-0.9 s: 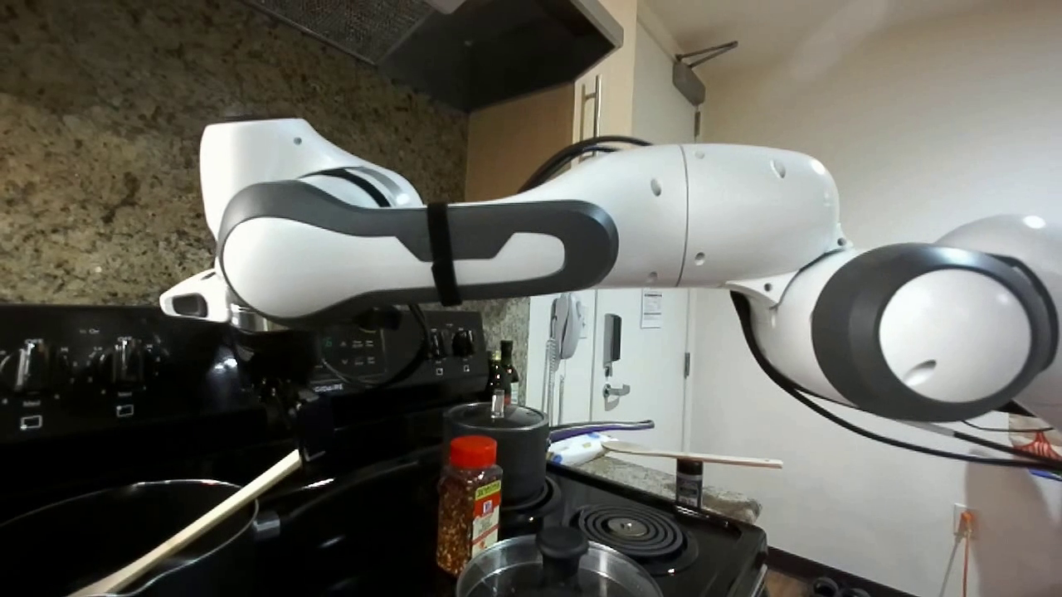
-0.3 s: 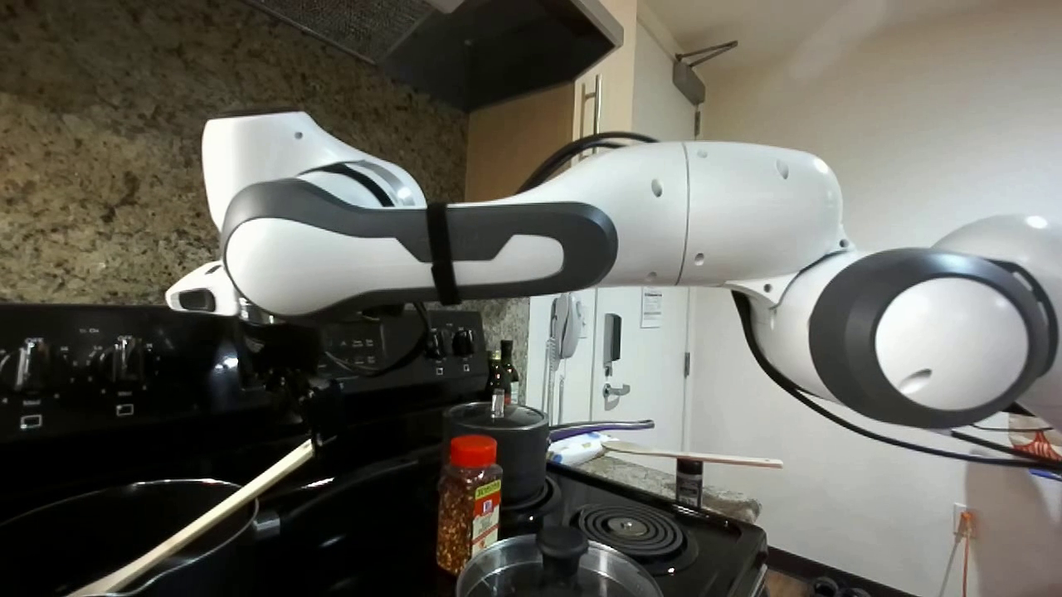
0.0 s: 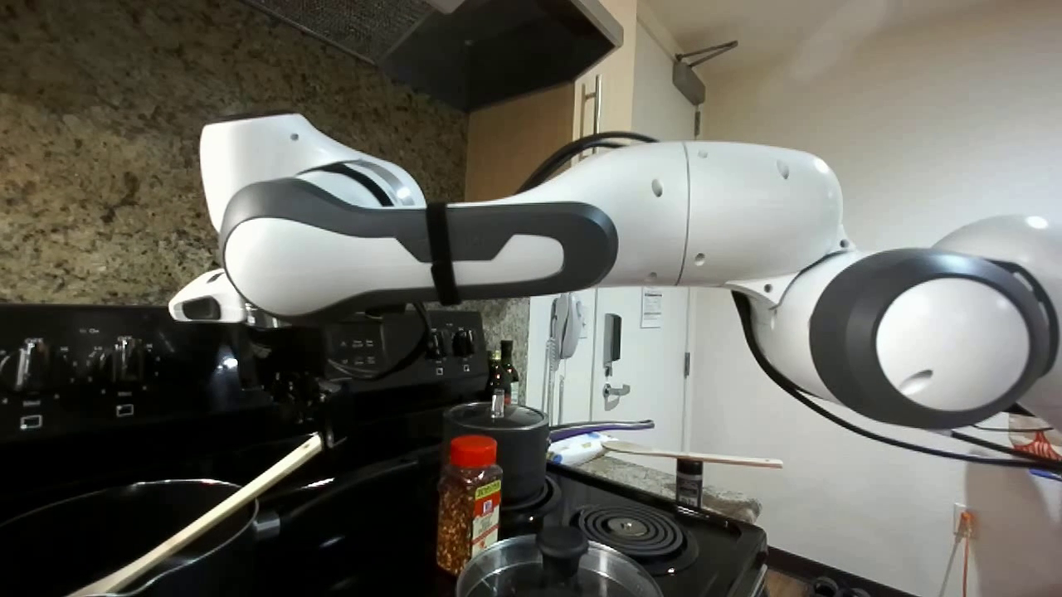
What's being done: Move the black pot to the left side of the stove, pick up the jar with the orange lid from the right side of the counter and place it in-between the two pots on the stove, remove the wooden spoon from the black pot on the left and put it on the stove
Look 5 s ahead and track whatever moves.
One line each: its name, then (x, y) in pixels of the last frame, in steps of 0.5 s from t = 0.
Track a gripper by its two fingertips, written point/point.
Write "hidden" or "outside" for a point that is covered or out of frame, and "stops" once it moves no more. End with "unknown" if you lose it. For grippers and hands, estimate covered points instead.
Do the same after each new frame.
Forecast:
wooden spoon: (199, 526) (196, 529) (197, 531) (217, 468) (236, 405) (276, 357) (338, 346) (347, 344) (385, 323) (401, 320) (402, 314)
gripper: (295, 422)/(334, 455) (309, 439)/(329, 455) (311, 443)/(325, 453) (326, 376)/(336, 386) (358, 334)/(367, 342) (412, 316)/(416, 324) (453, 338)/(453, 346) (455, 336)/(454, 344) (490, 308)/(489, 315) stops

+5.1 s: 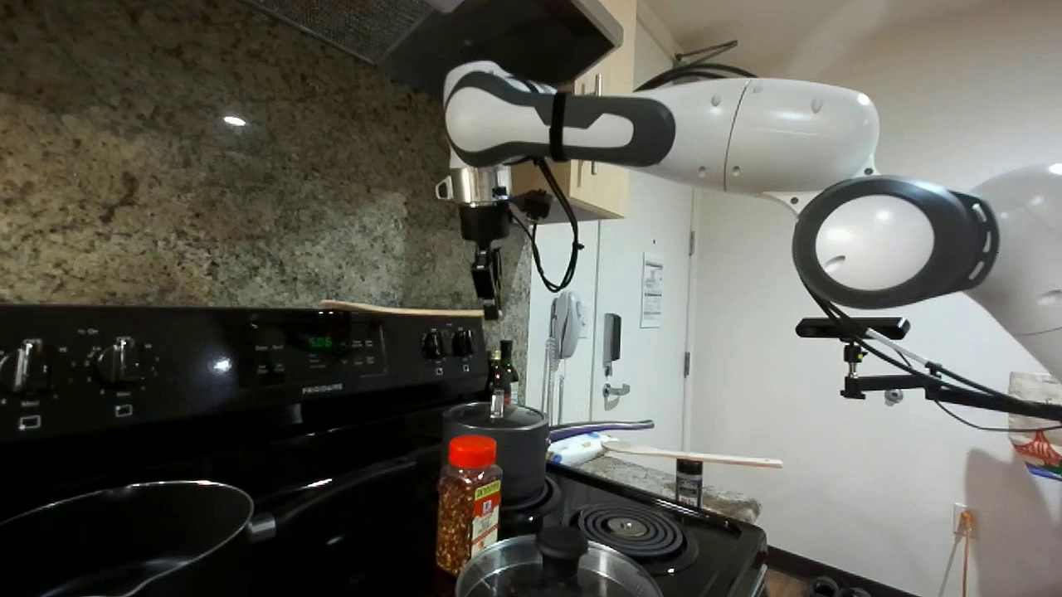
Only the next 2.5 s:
wooden spoon: (402, 312) (429, 325) (441, 328) (476, 372) hidden hidden
gripper: (496, 313)/(493, 319) (512, 353)/(508, 358) (521, 357)/(517, 361) (558, 329)/(555, 335) (606, 341)/(603, 346) (605, 342)/(602, 347)

